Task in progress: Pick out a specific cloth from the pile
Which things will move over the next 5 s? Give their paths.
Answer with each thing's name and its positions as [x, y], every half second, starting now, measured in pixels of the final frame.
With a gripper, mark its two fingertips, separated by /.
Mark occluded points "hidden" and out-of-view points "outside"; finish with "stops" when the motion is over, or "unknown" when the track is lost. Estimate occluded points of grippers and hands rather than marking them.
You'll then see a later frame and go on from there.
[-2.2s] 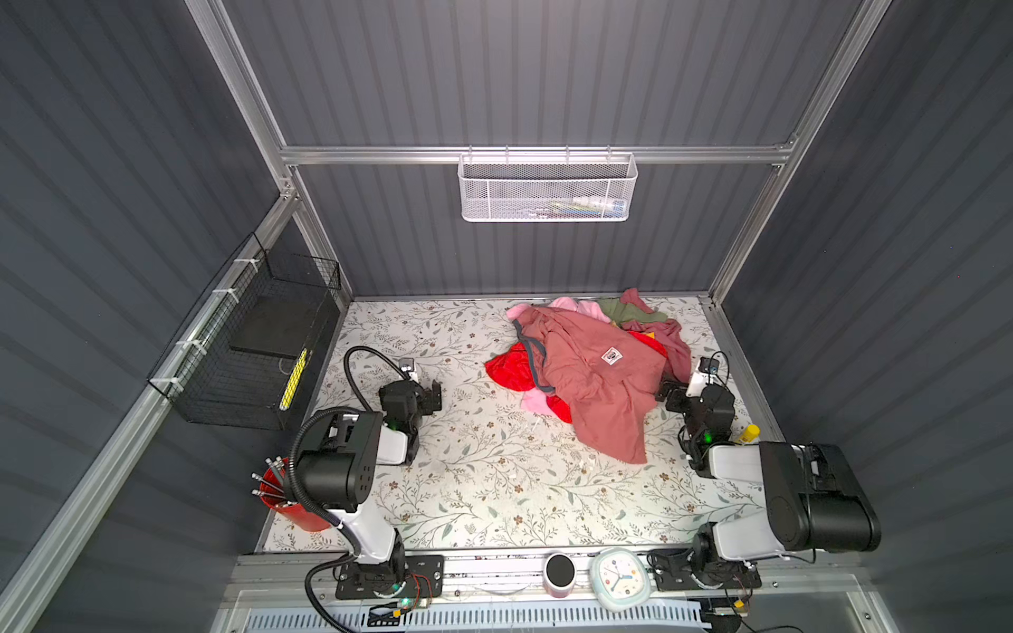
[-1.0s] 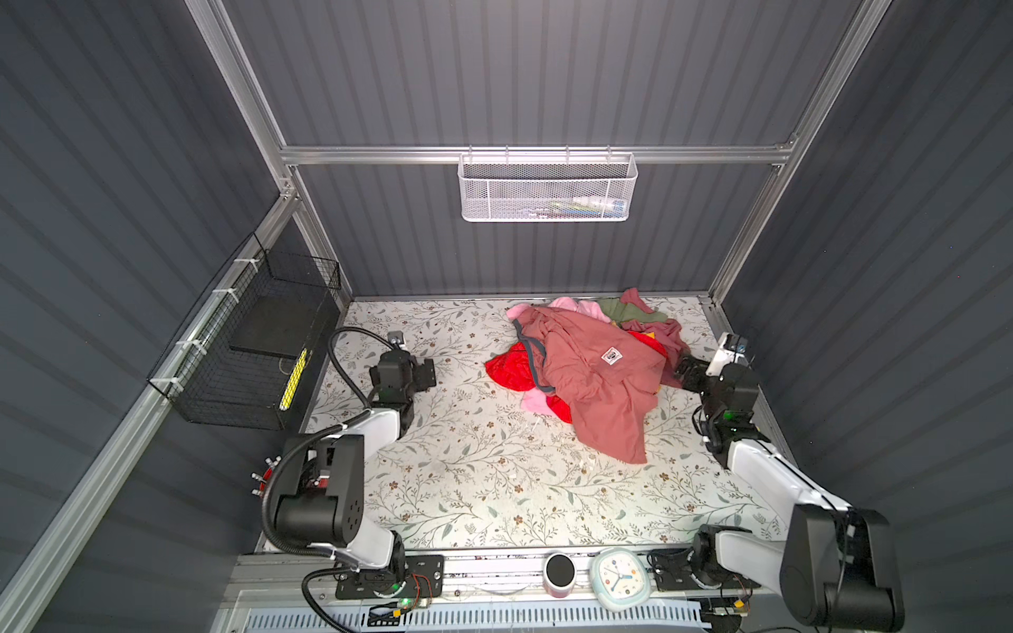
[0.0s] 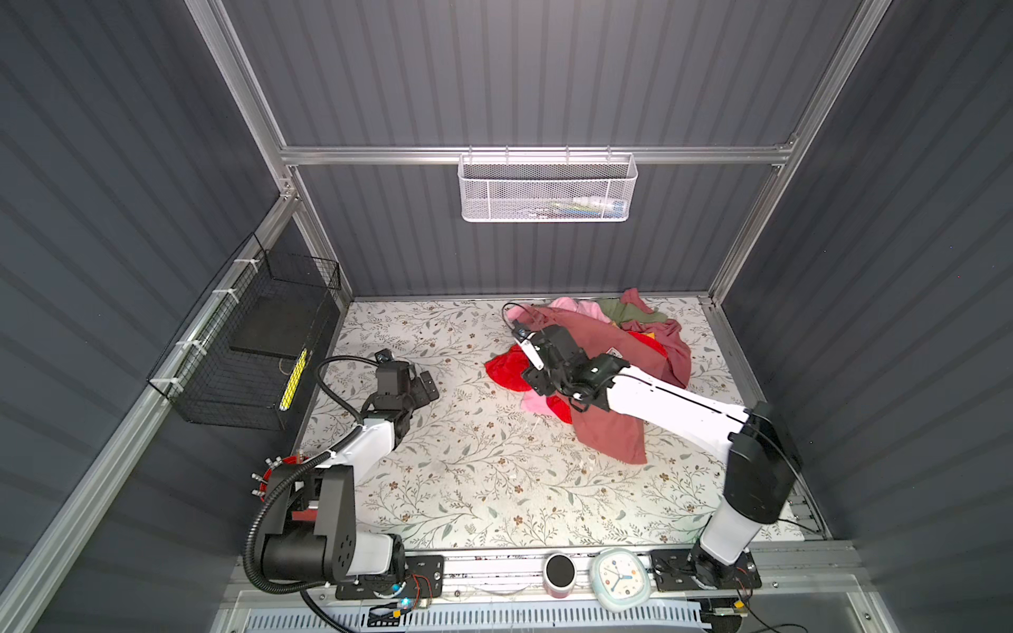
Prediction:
red cloth: [554, 372] [554, 372] [554, 372] [557, 371] [563, 367] [573, 367] [588, 370] [603, 373] [614, 376] stops
dusty pink shirt: [598, 375] [598, 375] [598, 375] [600, 376] [603, 379] [606, 382] [611, 382] stops
robot's left gripper: [392, 394]/[427, 379] [388, 403]/[423, 386] [388, 406]/[424, 389] [388, 408]/[424, 391] [388, 409]/[424, 392] [412, 403]/[449, 394] [434, 396]/[471, 392] [465, 382]/[502, 384] [527, 379]/[560, 390] [575, 358]/[603, 372] [590, 348]/[618, 365]
robot's right gripper: [529, 370]/[552, 347] [501, 384]/[515, 362] [496, 390]/[509, 367] [510, 377]/[518, 366] [518, 372]/[519, 371] [536, 324]/[537, 323] [589, 287]/[591, 286] [649, 317]/[651, 317] [643, 387]/[645, 387] stops

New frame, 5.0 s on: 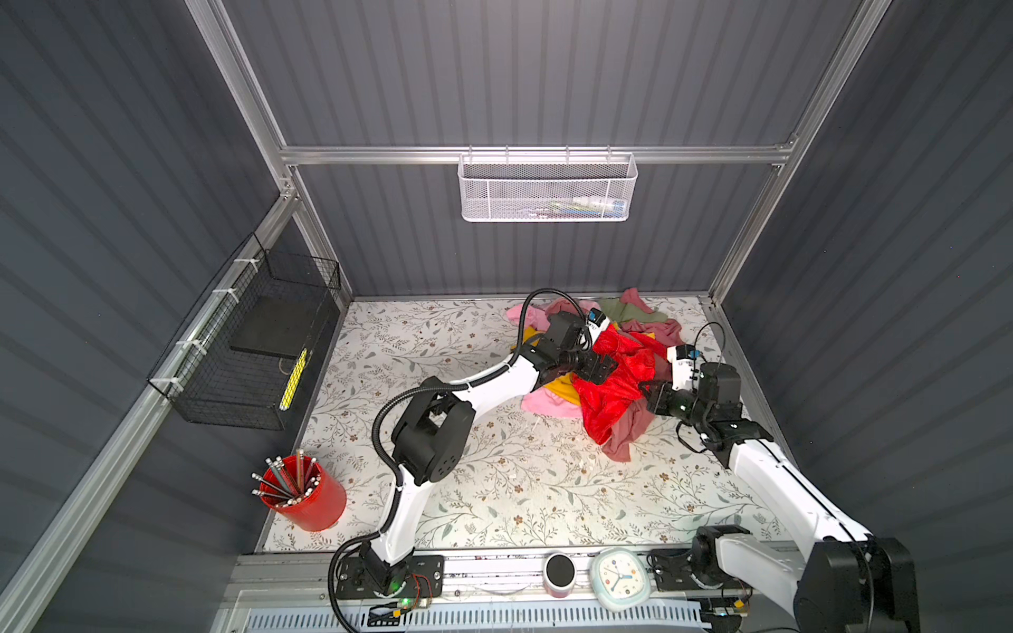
red cloth: [619, 377] [620, 376] [621, 371] [622, 373] [617, 381] [616, 381] [615, 380] [615, 372] [619, 358] [617, 339] [604, 331]
dusty pink shirt: [617, 383] [618, 383] [621, 383] [622, 385] [620, 385] [620, 385] [620, 385] [622, 384] [627, 381] [640, 375] [629, 375]
robot's left gripper: [590, 349]/[617, 366] [607, 360]/[609, 360] [614, 342]/[615, 343] [614, 339]/[620, 343] [602, 340]/[620, 349] [579, 365]/[605, 377] [566, 364]/[596, 377] [550, 369]/[581, 383] [539, 375]/[571, 389] [543, 372]/[577, 389] [557, 355]/[594, 376]
robot's right gripper: [640, 385]/[641, 385] [635, 383]/[655, 387] [644, 383]/[674, 393] [653, 379]/[681, 387] [652, 380]/[681, 389] [646, 371]/[668, 379] [621, 372]/[639, 376] [630, 364]/[632, 364] [636, 313]/[637, 313] [613, 282]/[614, 282] [588, 278]/[589, 277]

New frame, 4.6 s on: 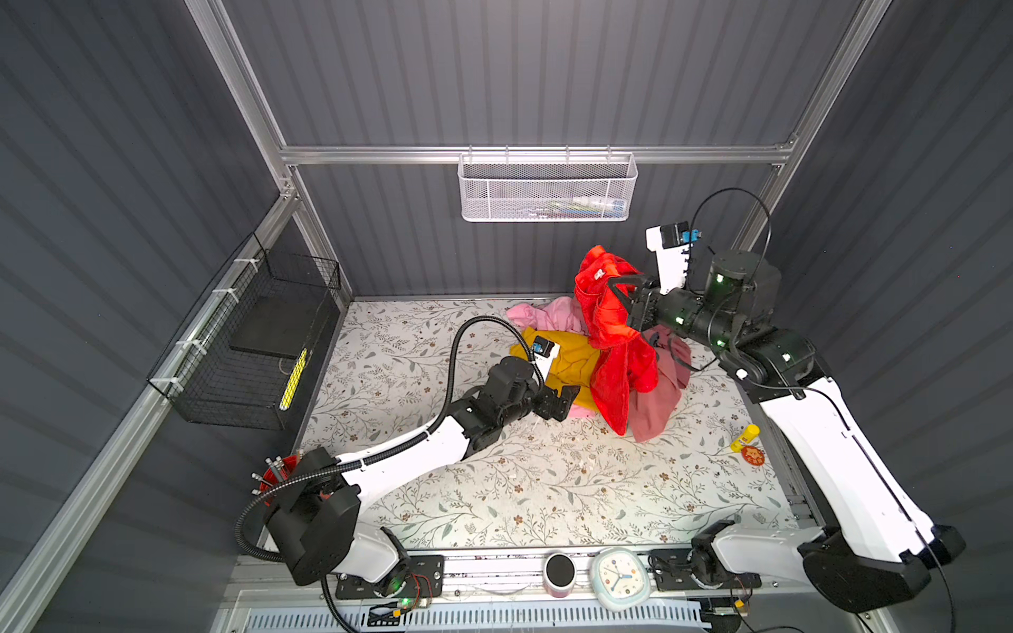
red cloth: [616, 337] [602, 330] [604, 333] [606, 337] [588, 336] [570, 341] [502, 332] [452, 334] [434, 332] [444, 337] [447, 371]
dusty pink shirt: [641, 375] [627, 375] [621, 377] [615, 378] [601, 384] [595, 388] [593, 382] stops
robot's left gripper: [545, 371]/[579, 389] [558, 349]/[596, 370] [588, 321]/[615, 337] [603, 316]/[605, 318] [597, 287]/[600, 289] [572, 296]/[575, 298] [468, 276]/[471, 278] [427, 287]/[430, 288] [411, 275]/[414, 276] [416, 272]/[419, 272] [417, 342]/[420, 342]
robot's right gripper: [608, 282]/[610, 281] [589, 276]/[591, 275] [596, 294]/[598, 294] [619, 321]/[655, 317] [628, 354]/[666, 354] [626, 368]/[661, 370] [631, 380]/[666, 381] [627, 389]/[661, 387] [629, 390]/[663, 389] [629, 391]/[663, 390] [624, 394]/[656, 394]

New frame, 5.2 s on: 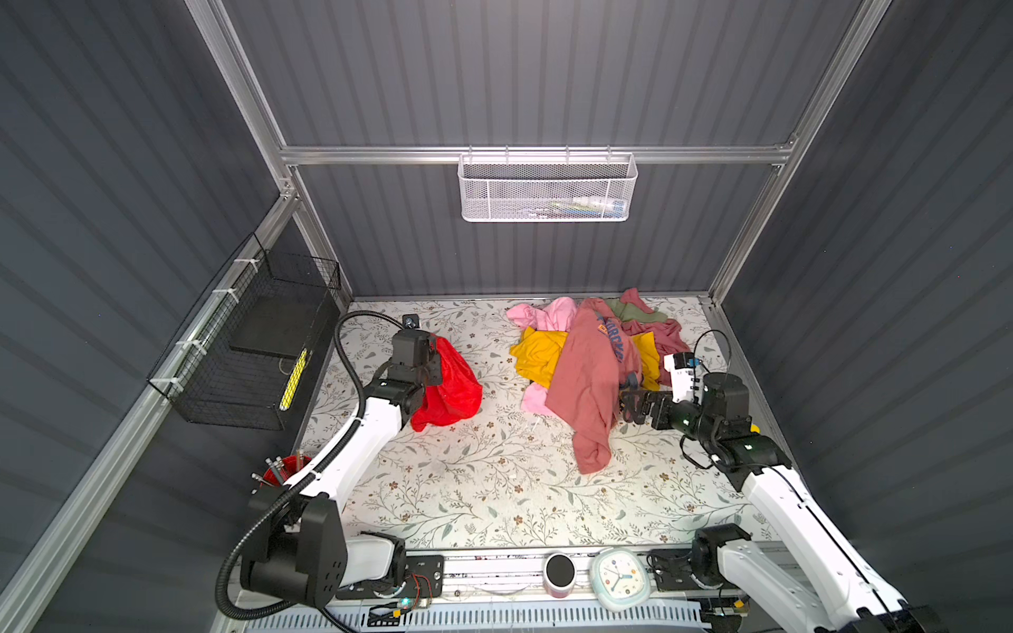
red cloth: [446, 386] [445, 404] [450, 406] [451, 407] [454, 413] [453, 406] [447, 373] [448, 364] stops
robot's left gripper: [419, 359]/[422, 359] [422, 396]/[424, 395] [408, 407]/[438, 401] [396, 390]/[433, 381] [425, 405]/[463, 399] [441, 401]/[454, 400] [434, 368]/[447, 368] [424, 362]/[454, 361] [410, 355]/[448, 352] [389, 387]/[430, 380] [383, 390]/[424, 381]
robot's right gripper: [622, 395]/[654, 395] [623, 397]/[654, 398] [623, 398]/[654, 398] [623, 398]/[655, 398] [626, 395]/[659, 395] [630, 398]/[665, 399] [633, 397]/[670, 399] [643, 392]/[681, 395] [651, 384]/[692, 387] [660, 386]/[702, 390] [660, 379]/[701, 384]

